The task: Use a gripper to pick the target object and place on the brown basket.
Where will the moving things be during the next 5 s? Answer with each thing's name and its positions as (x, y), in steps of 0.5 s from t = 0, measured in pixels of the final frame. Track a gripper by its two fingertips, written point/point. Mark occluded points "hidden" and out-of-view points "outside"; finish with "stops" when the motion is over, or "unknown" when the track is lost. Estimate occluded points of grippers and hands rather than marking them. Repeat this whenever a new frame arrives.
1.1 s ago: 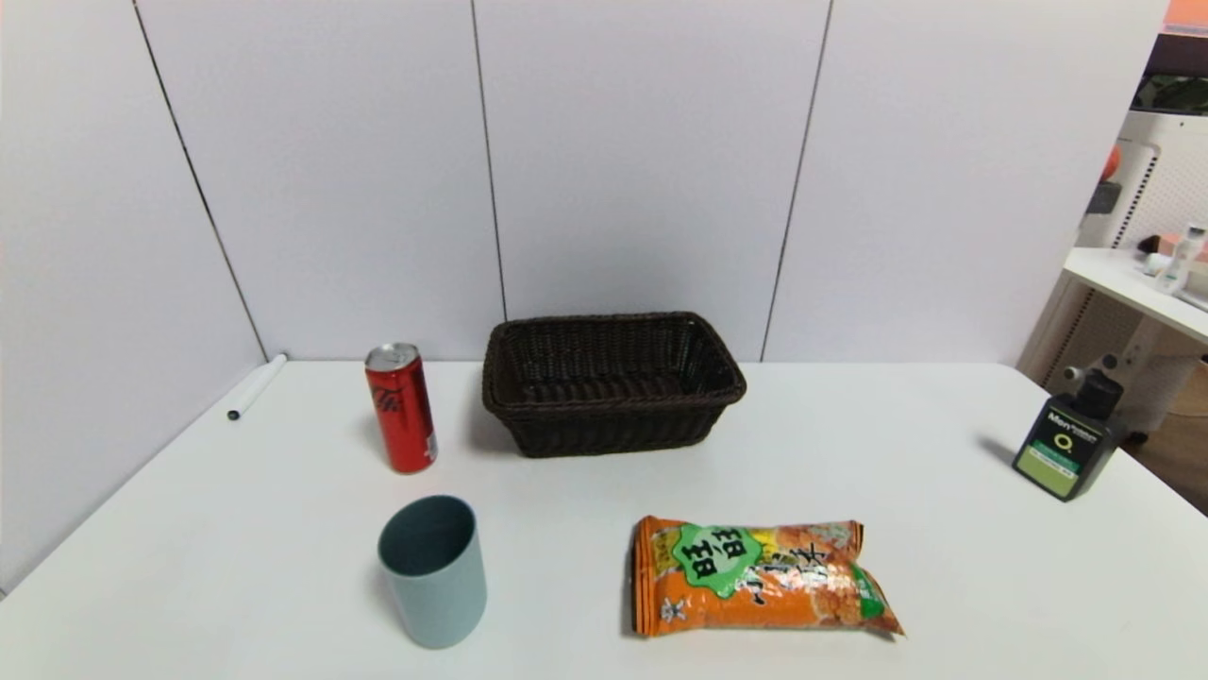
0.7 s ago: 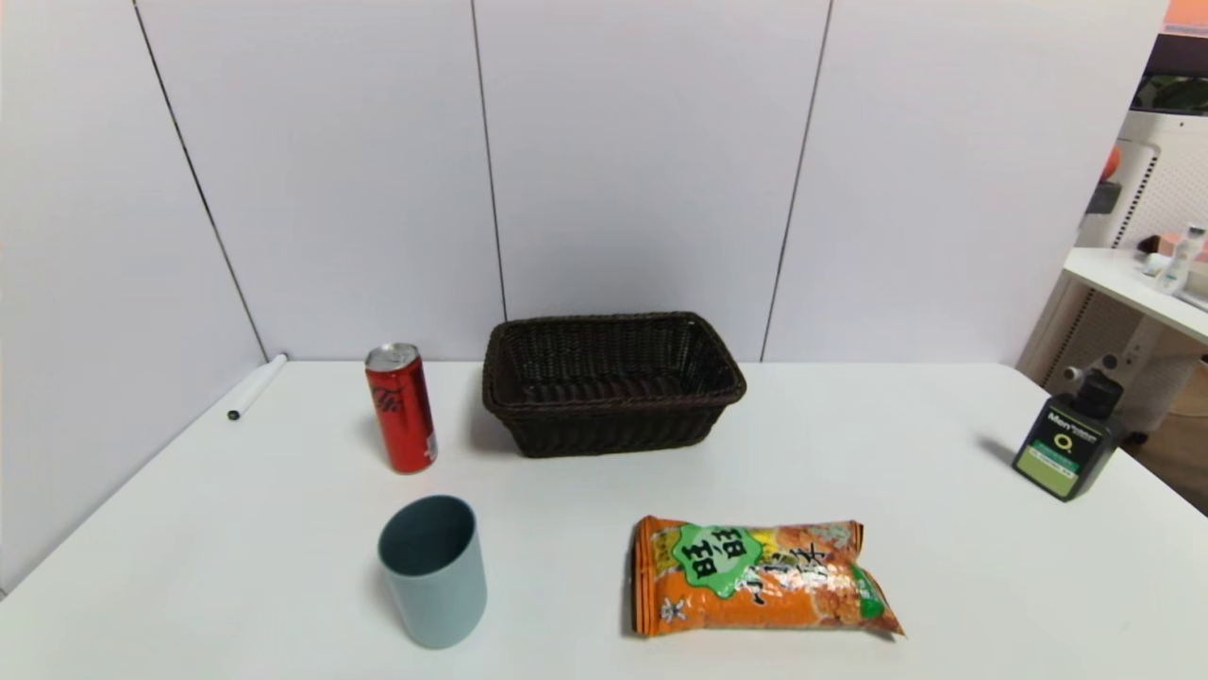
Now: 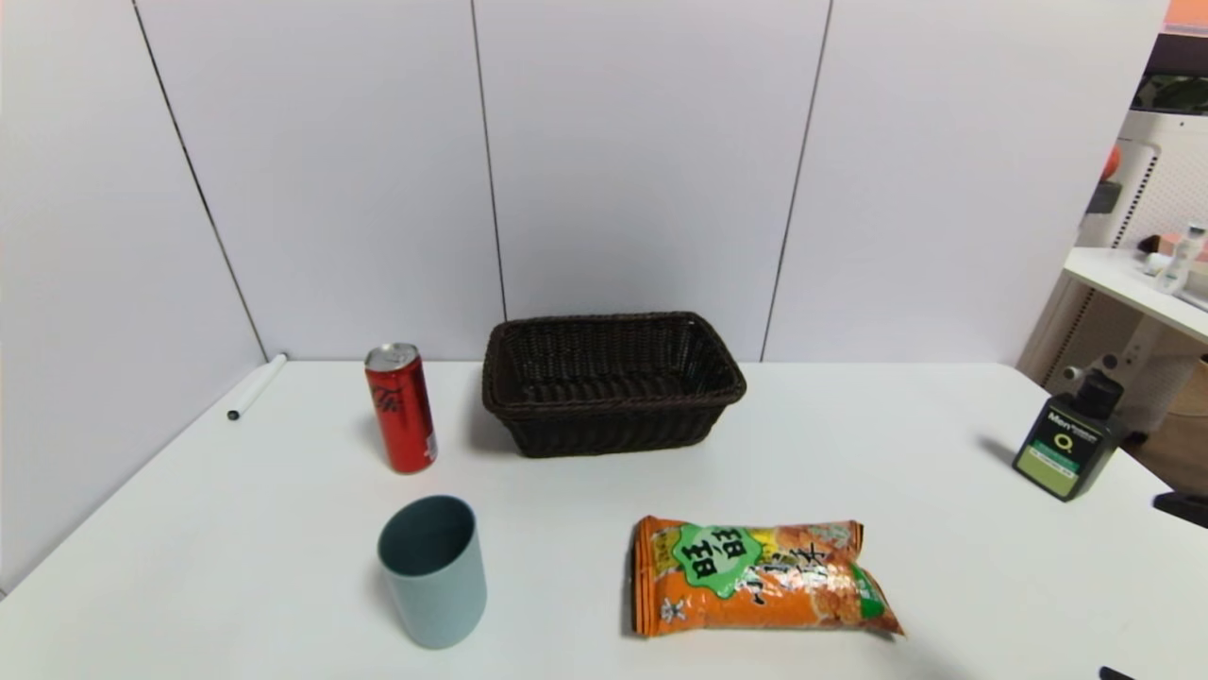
orange snack bag: (757, 576) (757, 576) (757, 576) (757, 574) (757, 572) (759, 526) (700, 319) (623, 314) (577, 382) stops
black robot gripper: (1153, 501)/(1100, 671) (898, 417)/(901, 556) (776, 467)/(793, 587) (776, 499)/(781, 602) (776, 531)/(770, 616) (774, 505)/(766, 566) (723, 317)/(708, 361) (656, 283)/(646, 330) (640, 297)/(629, 361) (692, 281)/(658, 347) (940, 391)/(902, 476)

